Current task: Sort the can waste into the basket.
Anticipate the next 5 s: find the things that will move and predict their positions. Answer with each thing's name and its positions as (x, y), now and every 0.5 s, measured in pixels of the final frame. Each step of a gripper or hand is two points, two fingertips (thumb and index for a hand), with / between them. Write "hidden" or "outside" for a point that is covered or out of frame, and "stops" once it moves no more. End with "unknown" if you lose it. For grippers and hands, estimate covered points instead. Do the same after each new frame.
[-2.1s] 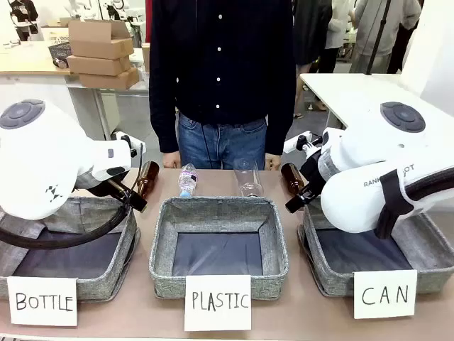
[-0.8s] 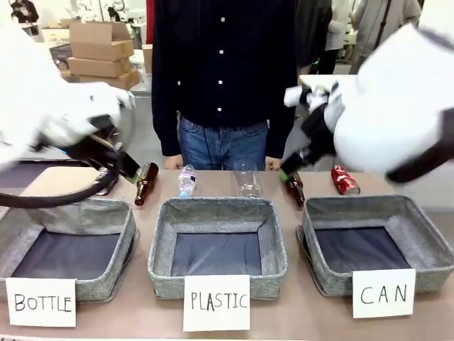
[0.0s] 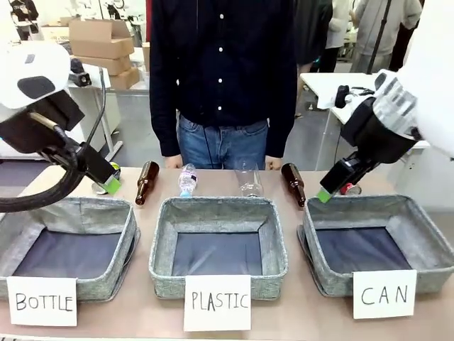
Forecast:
brown glass bottle: (146, 181) (146, 181) (146, 181) (149, 174) (162, 147) hidden hidden (74, 229) (69, 250) stops
hand on the left: (180, 169)/(176, 174) (179, 169)/(175, 174) (168, 172)/(156, 176) (161, 169)/(141, 174) (175, 150)/(153, 158) outside outside (89, 221)/(61, 237) (97, 225)/(75, 247) (128, 201)/(113, 216) (158, 176)/(152, 185)
hand on the right: (267, 170)/(272, 172) (266, 169)/(271, 171) (265, 169)/(270, 171) (265, 169)/(270, 171) (266, 169)/(271, 171) (267, 169)/(272, 171) (267, 169)/(272, 171) (266, 166)/(270, 170) (262, 166)/(265, 170) (254, 167)/(258, 170) (246, 167)/(251, 170)
robot's left gripper: (115, 186)/(85, 173) (54, 128)/(63, 147) (44, 106)/(64, 144) (19, 99)/(49, 139) stops
robot's right gripper: (349, 181)/(320, 193) (387, 163)/(379, 135) (390, 146)/(390, 103) (393, 144)/(399, 98) (392, 156)/(383, 118) (412, 164)/(377, 157) (410, 164)/(376, 156) (379, 147)/(350, 144) (374, 168)/(347, 166) (361, 179)/(335, 177) (349, 184)/(331, 183)

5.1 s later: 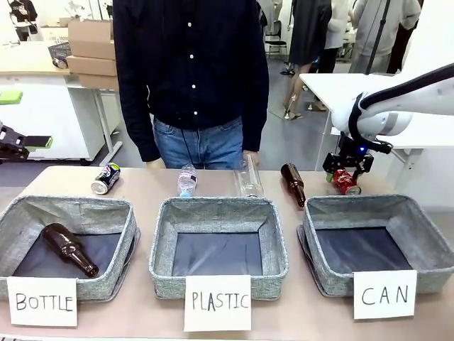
crushed red can: (346, 180) (346, 181) (349, 175) (378, 166) (414, 175) (412, 195) (392, 220) (353, 248) stops
large clear plastic bottle: (248, 181) (248, 181) (247, 179) (238, 115) (228, 23) hidden (204, 173) (219, 249) stops
hand on the left: (164, 171)/(160, 178) (174, 170)/(169, 176) (180, 169)/(175, 175) (177, 169)/(172, 175) (174, 170)/(169, 175) (173, 169)/(168, 175) (171, 168)/(166, 174) (168, 168)/(163, 173) (164, 170)/(160, 176) (159, 170)/(155, 177) (161, 170)/(156, 177)
hand on the right: (245, 167)/(250, 170) (252, 165)/(258, 168) (246, 164)/(261, 170) (222, 101)/(251, 111) (211, 7)/(240, 14) outside (213, 152)/(229, 164) (223, 200)/(234, 215) (245, 155)/(249, 160) (246, 167)/(251, 170) (243, 168)/(248, 170)
robot's right gripper: (349, 185)/(332, 183) (347, 187)/(334, 186) (348, 185)/(336, 185) (371, 155)/(357, 154) (418, 190)/(411, 194) (413, 186)/(406, 195) (414, 183)/(407, 193) (405, 176)/(396, 184) (383, 139)/(389, 112) (382, 144)/(386, 119) (383, 144)/(387, 119)

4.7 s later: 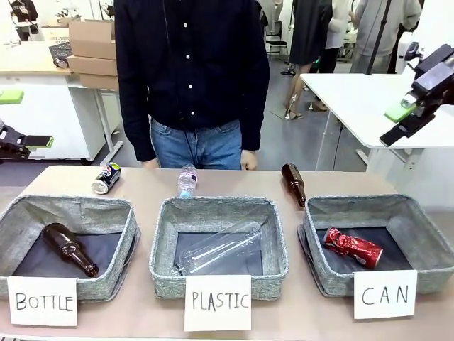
black Pepsi can: (106, 178) (106, 178) (106, 178) (106, 178) (106, 178) (106, 178) (106, 178) (106, 178) (108, 180) (105, 172) (81, 169)
small plastic bottle with blue cap: (187, 181) (187, 181) (187, 181) (188, 181) (238, 108) hidden hidden (178, 218) (183, 245) (184, 251) (184, 251)
hand on the left: (157, 170)/(153, 177) (163, 170)/(158, 177) (179, 161)/(175, 166) (199, 178)/(177, 186) (228, 102)/(233, 119) outside outside (197, 214)/(162, 220) (196, 188)/(172, 205) (183, 173)/(173, 183) (170, 168)/(166, 174)
hand on the right: (243, 168)/(248, 170) (243, 168)/(248, 170) (252, 169)/(257, 171) (258, 168)/(262, 171) (262, 168)/(267, 171) (260, 168)/(265, 171) (260, 168)/(265, 171) (262, 167)/(267, 170) (263, 167)/(267, 170) (258, 168)/(263, 170) (249, 168)/(254, 170)
robot's left gripper: (22, 100)/(51, 140) (22, 100)/(51, 140) (83, 107)/(76, 131) (89, 149)/(61, 154) (91, 148)/(63, 153) (110, 170)/(84, 173) (118, 173)/(93, 174) (116, 182)/(102, 182) (116, 185)/(109, 185) (118, 184)/(107, 184) (102, 158)/(90, 160)

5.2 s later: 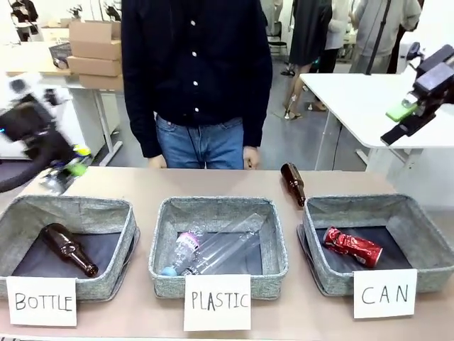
crushed red can: (353, 248) (353, 248) (353, 248) (353, 248) (353, 248) (353, 248) (355, 247) (359, 244) stops
black Pepsi can: (67, 170) (48, 199) (128, 177) (283, 177) (348, 200) (361, 195) (372, 215) (370, 244) (369, 262) stops
brown glass bottle: (294, 183) (294, 183) (294, 183) (291, 183) (268, 156) hidden hidden hidden hidden hidden hidden
hand on the left: (165, 168)/(161, 174) (160, 168)/(155, 174) (163, 170)/(158, 175) (170, 170)/(165, 176) outside outside outside outside outside (203, 108)/(208, 124) outside
hand on the right: (245, 167)/(250, 169) (242, 167)/(247, 169) (266, 161)/(273, 166) (290, 166)/(304, 170) (259, 159)/(275, 161) outside outside outside outside outside outside
robot's left gripper: (84, 173)/(75, 175) (63, 203)/(58, 203) (126, 171)/(123, 168) (328, 205)/(323, 191) (355, 212)/(348, 197) (375, 211)/(369, 196) (386, 216)/(378, 197) (385, 213)/(372, 186) (326, 187)/(305, 173) (138, 131)/(139, 149) (2, 143)/(32, 178)
robot's right gripper: (384, 143)/(388, 119) (384, 143)/(388, 119) (407, 127)/(407, 105) outside outside outside outside outside outside (351, 143)/(349, 106) (351, 120)/(353, 72)

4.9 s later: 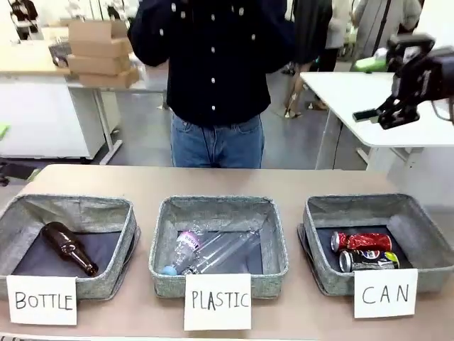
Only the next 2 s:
brown glass bottle: (69, 249) (69, 249) (67, 249) (58, 253) (47, 260)
brown glass bottle: hidden hidden (124, 103) (90, 252) (85, 252)
hand on the left: outside outside (126, 105)/(115, 121) (113, 224)/(87, 239) (152, 149)/(143, 158)
hand on the right: outside (249, 46)/(237, 71) (262, 166)/(266, 169) (256, 166)/(259, 169) (254, 167)/(259, 170)
robot's left gripper: (6, 137)/(36, 173) (17, 137)/(44, 171) (14, 136)/(42, 170) stops
robot's right gripper: (351, 119)/(353, 72) (345, 127)/(348, 79) stops

